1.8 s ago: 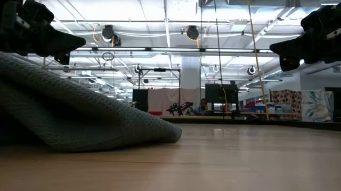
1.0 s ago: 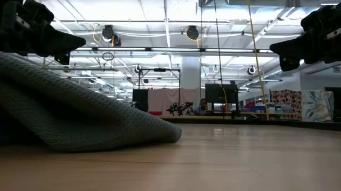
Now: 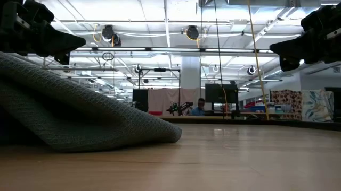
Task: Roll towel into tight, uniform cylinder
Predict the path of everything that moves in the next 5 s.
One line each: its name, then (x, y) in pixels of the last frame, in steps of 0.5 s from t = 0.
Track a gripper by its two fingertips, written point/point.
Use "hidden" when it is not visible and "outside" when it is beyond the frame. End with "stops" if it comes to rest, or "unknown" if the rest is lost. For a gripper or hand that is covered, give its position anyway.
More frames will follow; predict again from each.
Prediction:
robot's left gripper: (85, 43)/(84, 42) (85, 43)/(84, 42) (85, 43)/(84, 42) (85, 43)/(84, 42) (87, 45)/(87, 45) (85, 9)/(84, 8) outside outside (120, 1)/(120, 0) (110, 39)/(110, 37) (102, 78)/(104, 75)
robot's right gripper: (270, 47)/(270, 47) (270, 47)/(270, 47) (270, 47)/(270, 47) (270, 47)/(270, 47) (270, 47)/(270, 47) (270, 47)/(270, 47) (270, 47)/(270, 47) (276, 32)/(276, 32) outside (253, 30)/(253, 30) (252, 50)/(252, 50)

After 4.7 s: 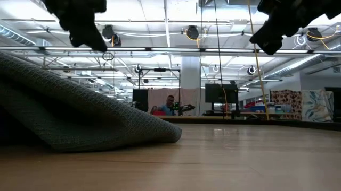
grey waffle-weave towel: (61, 114) (62, 114) (62, 114) (63, 114) (64, 114) (65, 114) (87, 111) (114, 110) (128, 114) (143, 119) (152, 120)
robot's left gripper: (106, 54)/(106, 51) (98, 90)/(101, 88) (81, 114)/(86, 114) (80, 125)/(92, 127) (90, 120)/(98, 123) (102, 131)/(104, 132) (143, 74)/(144, 74) (177, 14)/(177, 14) outside outside outside
robot's right gripper: (250, 41)/(250, 41) (259, 58)/(259, 58) (261, 62)/(261, 62) (258, 72)/(258, 72) (259, 74)/(259, 74) (257, 71)/(257, 71) (233, 62)/(233, 62) (217, 38)/(215, 42) (200, 36)/(198, 44) (189, 2)/(187, 9) (186, 1)/(180, 6)

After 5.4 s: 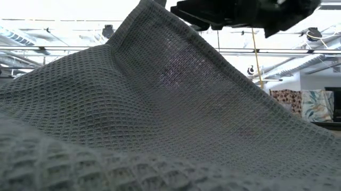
grey waffle-weave towel: (152, 117) (152, 117) (128, 135) (165, 123) (169, 123) (170, 124) (170, 125) (168, 124) (160, 121) (153, 114) (146, 106)
robot's left gripper: outside outside (166, 19)/(167, 16) (152, 37)/(157, 30) (146, 76)/(154, 71) (151, 102)/(166, 102) (159, 96)/(160, 96) (154, 103)/(158, 108) (149, 117)/(150, 119) (155, 91)/(155, 91) (146, 44)/(146, 44)
robot's right gripper: (175, 6)/(169, 10) (154, 44)/(150, 44) (174, 71)/(174, 71) (192, 43)/(192, 43) (207, 49)/(207, 49) (213, 56)/(213, 56) (215, 57)/(215, 57) (217, 58)/(217, 58) (216, 61)/(216, 61) (217, 70)/(217, 70) (220, 98)/(220, 98)

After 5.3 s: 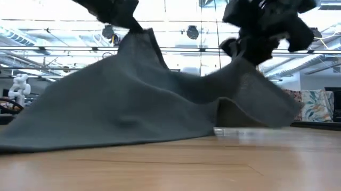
grey waffle-weave towel: (141, 101) (161, 91) (169, 88) (160, 94) (156, 100) (153, 107) (156, 108) (157, 108) (162, 112) stops
robot's left gripper: (142, 26)/(142, 26) outside outside outside outside outside outside outside (178, 4)/outside (183, 14)/(195, 4) (193, 15)/(199, 9)
robot's right gripper: (226, 77)/(226, 77) (241, 43)/(241, 43) (254, 78)/(254, 78) (266, 97)/(260, 98) (243, 45)/(236, 48) outside/(204, 5) outside/(179, 6) (180, 16)/(180, 16) (187, 26)/(187, 26) (187, 31)/(187, 31) (187, 33)/(187, 33)

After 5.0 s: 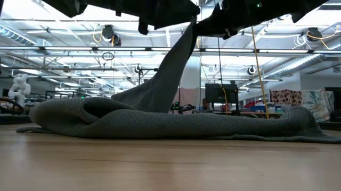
grey waffle-weave towel: (162, 114) (163, 114) (164, 115) (164, 115) (164, 115) (155, 108) (148, 106) (146, 106) (150, 106) (152, 106) (161, 100)
robot's left gripper: (193, 15)/(199, 9) (189, 23)/(190, 23) (190, 31)/(192, 29) (180, 37)/(194, 24) (188, 47)/(195, 44) outside outside outside outside outside outside
robot's right gripper: (187, 33)/(187, 33) (191, 44)/(191, 44) (194, 50)/(194, 50) (193, 48)/(193, 48) (194, 51)/(194, 51) (205, 45)/(203, 46) (199, 104)/(201, 103) (199, 104)/(198, 100) (198, 124)/(194, 119) (197, 128)/(196, 126) (214, 84)/(214, 84)

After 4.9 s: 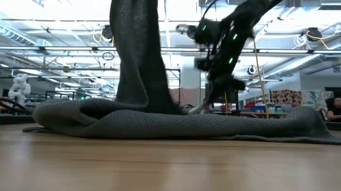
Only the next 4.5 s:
grey waffle-weave towel: (156, 104) (181, 85) (193, 75) (187, 79) (178, 90) (173, 103) (173, 110) (178, 116) (179, 118) (180, 119)
robot's left gripper: outside outside outside outside (138, 27)/(138, 27) (131, 49)/(131, 49) (127, 59)/(127, 59) (122, 87)/(122, 87) (124, 88)/(125, 89) (127, 92)/(128, 95)
robot's right gripper: (208, 100)/(208, 100) (238, 7)/(238, 7) outside outside (235, 36)/(235, 36) (239, 60)/(239, 60) (242, 83)/(242, 83) (238, 84)/(238, 84) stops

